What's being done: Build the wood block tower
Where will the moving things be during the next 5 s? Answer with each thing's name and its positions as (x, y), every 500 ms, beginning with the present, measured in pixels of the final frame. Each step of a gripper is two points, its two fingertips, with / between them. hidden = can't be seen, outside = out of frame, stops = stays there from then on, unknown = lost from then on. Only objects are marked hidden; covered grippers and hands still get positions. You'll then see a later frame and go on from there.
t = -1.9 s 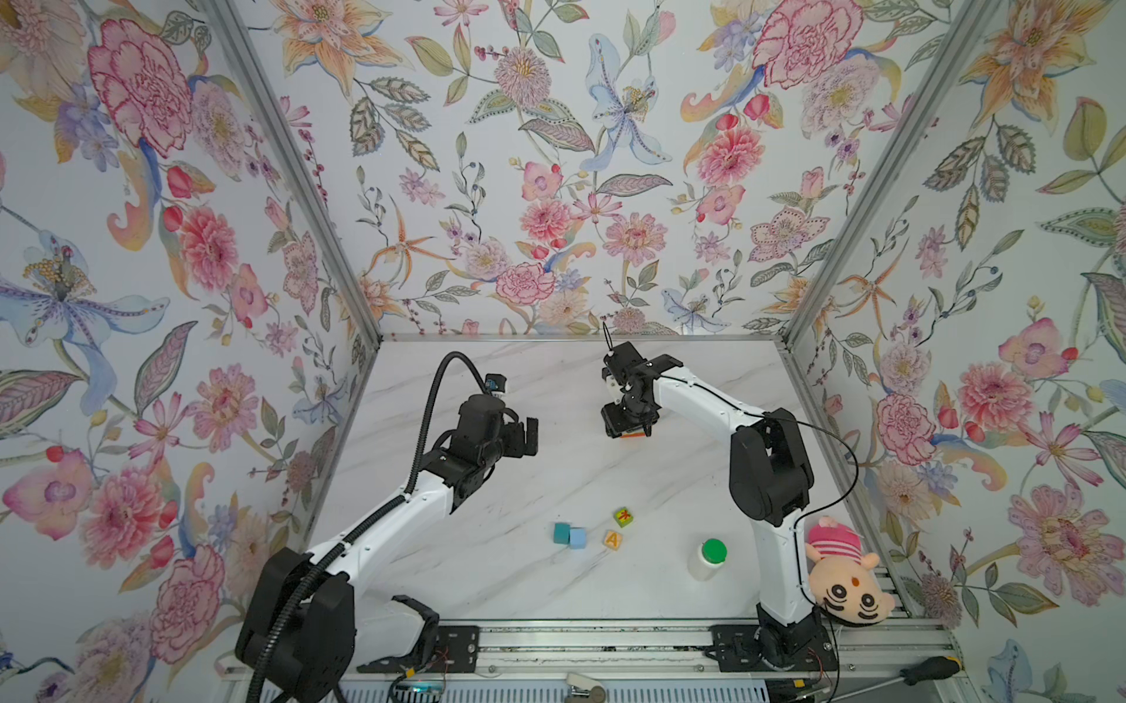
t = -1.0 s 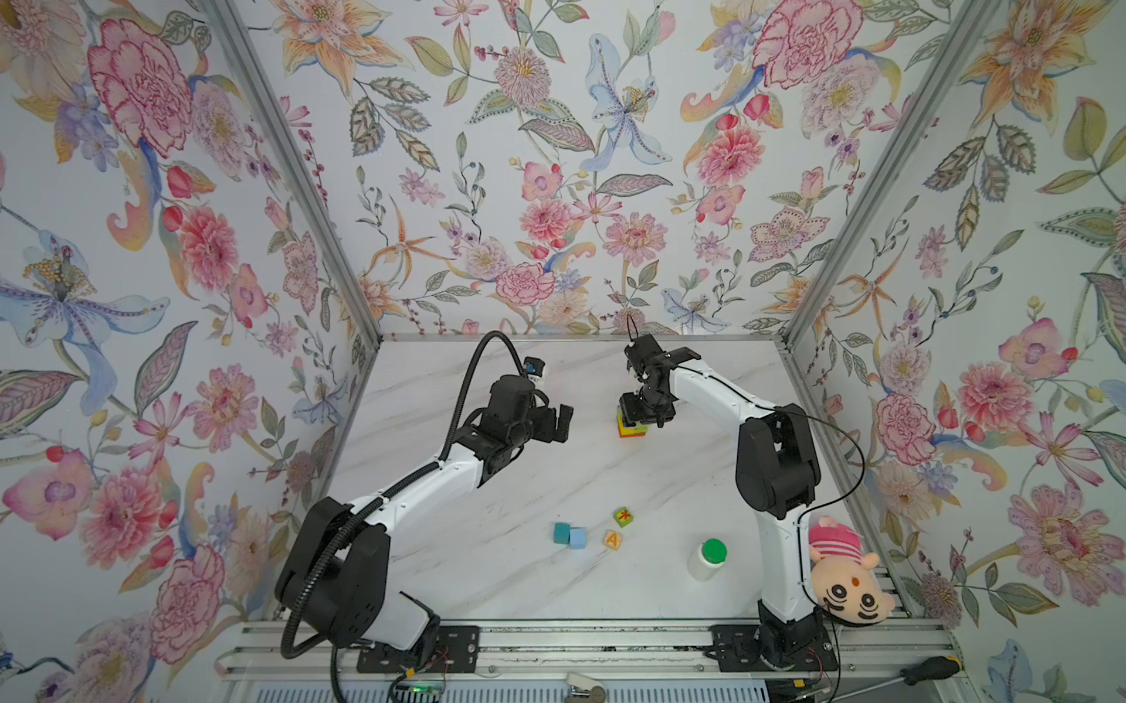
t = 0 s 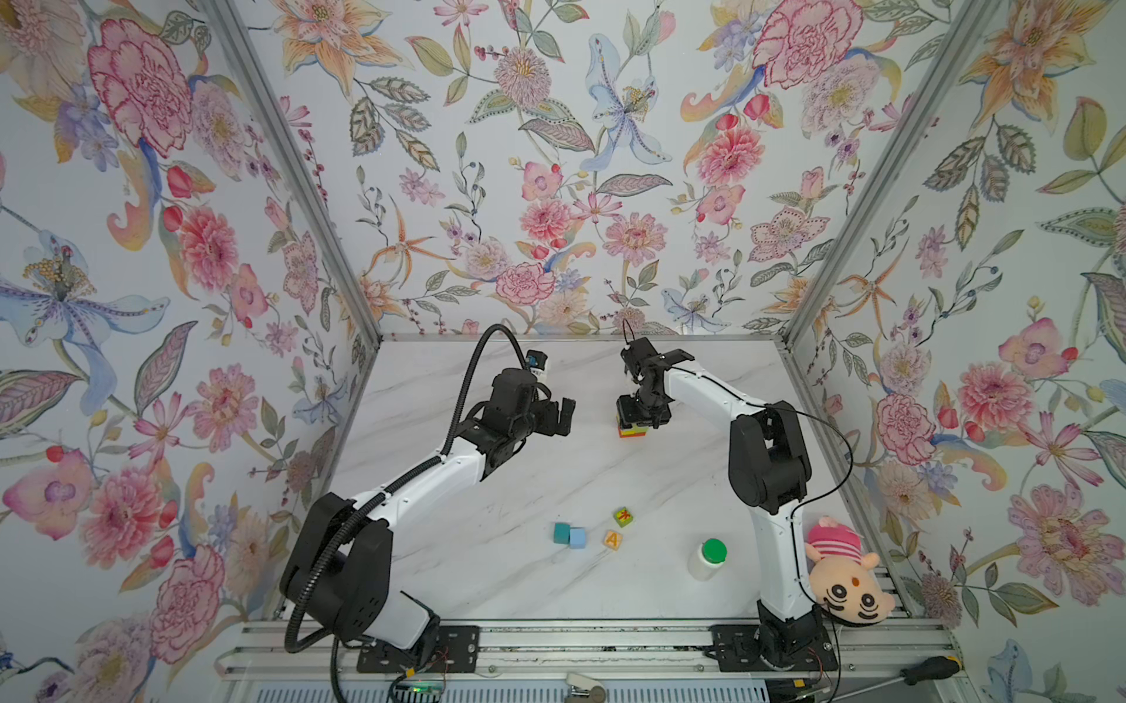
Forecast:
robot's left gripper: (532, 394)/(574, 404) (532, 395)/(574, 405) (532, 395)/(574, 405) (523, 397)/(566, 406) (529, 441)/(574, 452) (510, 471)/(556, 480) (499, 506)/(543, 515) (496, 519)/(540, 527) (493, 528)/(537, 533) stops
robot's right gripper: (623, 427)/(646, 424) (621, 426)/(648, 424) (616, 427)/(653, 424) (621, 413)/(661, 411) (619, 442)/(660, 436) (616, 465)/(656, 459) (609, 492)/(638, 489) (587, 524)/(616, 519) (572, 533)/(601, 528) (565, 536)/(591, 531) (570, 541)/(596, 536)

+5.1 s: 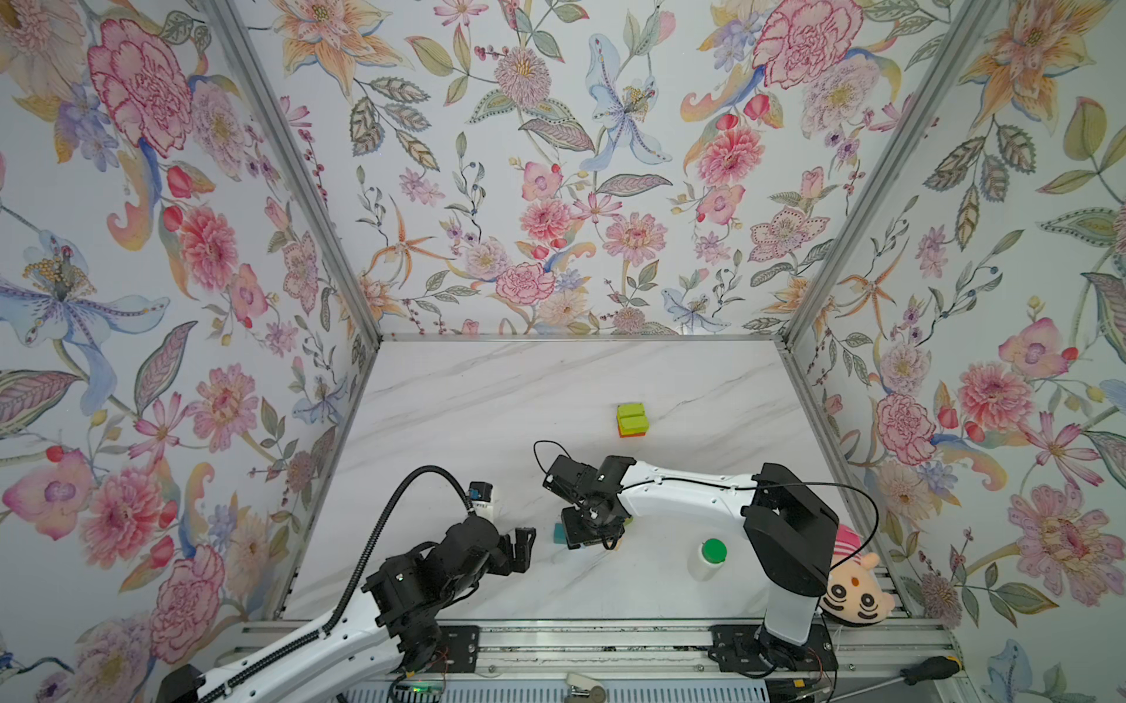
light blue cube: (577, 536) (577, 536) (577, 536) (582, 535) (580, 529) (585, 506) (612, 458) (633, 411) stops
robot's left gripper: (491, 529)/(535, 534) (489, 528)/(533, 533) (489, 528)/(533, 533) (489, 529)/(533, 533) (488, 528)/(532, 533) (490, 521)/(536, 528) (521, 475)/(567, 489) (553, 416)/(598, 430) (553, 402)/(596, 416) stops
robot's right gripper: (571, 542)/(596, 537) (571, 544)/(595, 539) (573, 543)/(595, 538) (575, 540)/(596, 535) (575, 535)/(589, 532) (577, 511)/(590, 509) (606, 451)/(619, 451) (629, 411)/(641, 411) stops

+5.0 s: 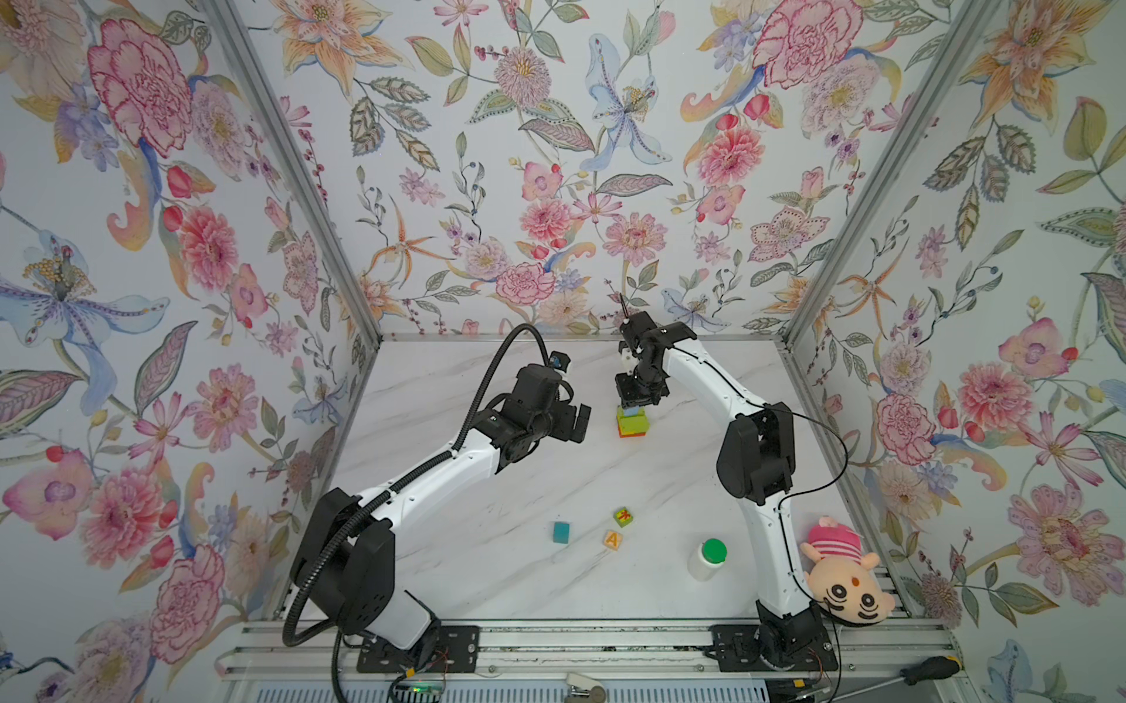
robot's left gripper: (545, 399)/(588, 413) (548, 399)/(590, 413) (548, 400)/(590, 413) (548, 399)/(590, 413) (546, 398)/(588, 412) (542, 396)/(585, 409) (522, 417)/(566, 427) (513, 461)/(560, 467) (491, 489)/(537, 492) (480, 515)/(526, 515) (480, 518)/(526, 519)
robot's right gripper: (624, 406)/(636, 404) (623, 406)/(635, 404) (621, 409)/(633, 407) (621, 408)/(633, 406) (620, 407)/(634, 405) (616, 404)/(636, 401) (617, 382)/(639, 380) (601, 409)/(627, 405) (586, 457)/(619, 449) (587, 511)/(619, 507) (557, 530)/(585, 528)

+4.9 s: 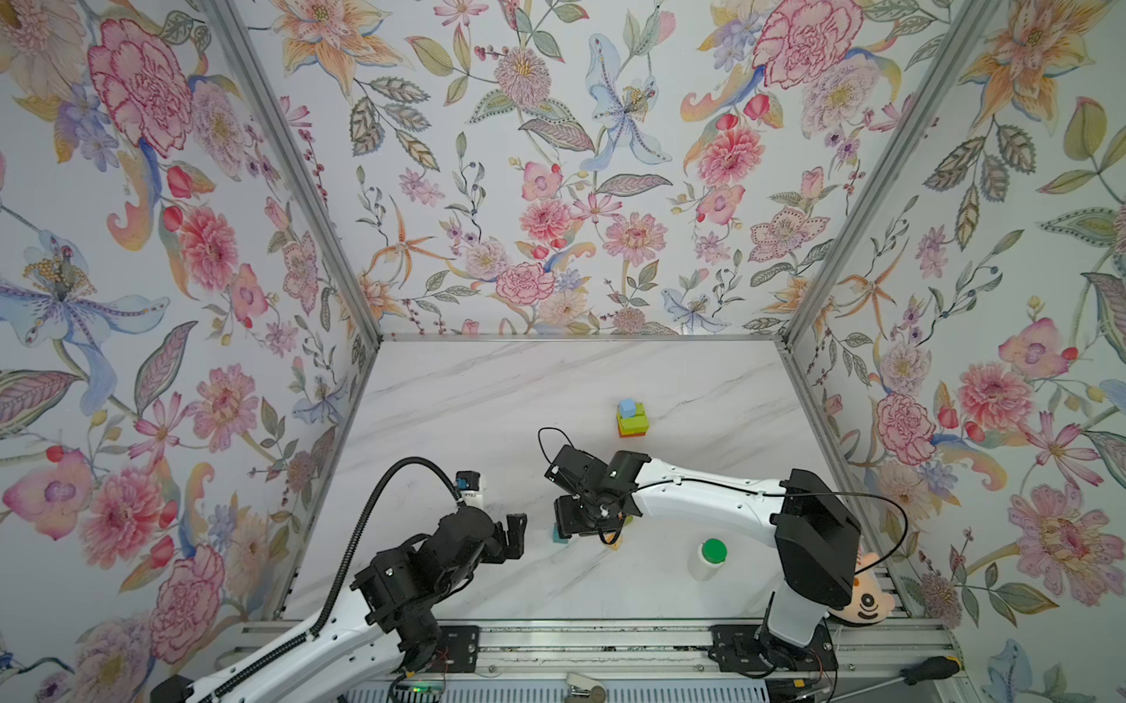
teal cube: (561, 533) (561, 533) (561, 533) (561, 533) (561, 533) (561, 531) (560, 529) (563, 522) (603, 467) (649, 418) (653, 397)
robot's left gripper: (480, 519)/(526, 519) (478, 517)/(524, 516) (477, 516)/(523, 515) (476, 516)/(522, 515) (475, 516)/(521, 515) (473, 514)/(518, 512) (471, 513)/(516, 511) (471, 513)/(517, 511) (488, 481)/(537, 487) (526, 414)/(574, 422) (552, 382)/(597, 391)
robot's right gripper: (559, 528)/(588, 526) (552, 526)/(576, 525) (554, 531)/(575, 530) (554, 530)/(571, 529) (556, 533)/(570, 533) (552, 530)/(565, 529) (554, 529)/(567, 528) (558, 520)/(572, 520) (598, 466)/(611, 466) (643, 414)/(655, 417) (648, 392)/(660, 396)

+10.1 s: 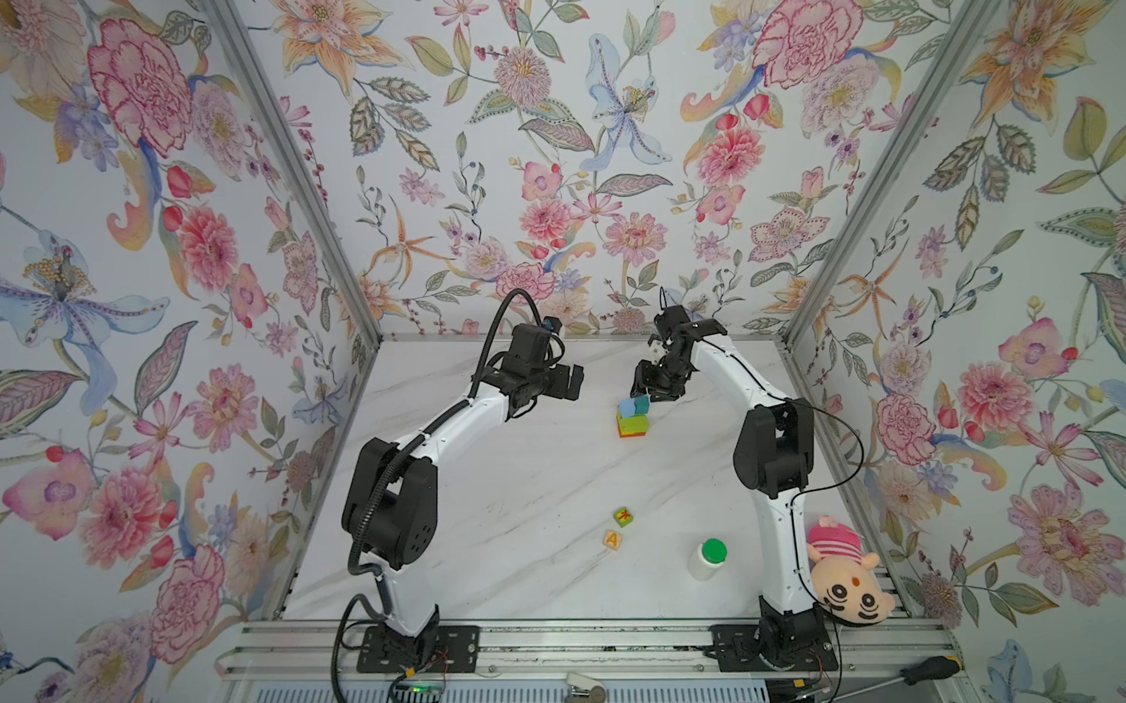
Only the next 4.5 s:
robot's right gripper: (631, 396)/(650, 400) (616, 398)/(651, 403) (616, 411)/(649, 410) (619, 410)/(650, 409) (622, 403)/(645, 402) (621, 401)/(644, 401) (618, 401)/(645, 401) (615, 398)/(649, 398) (638, 398)/(664, 397) (638, 430)/(654, 428)

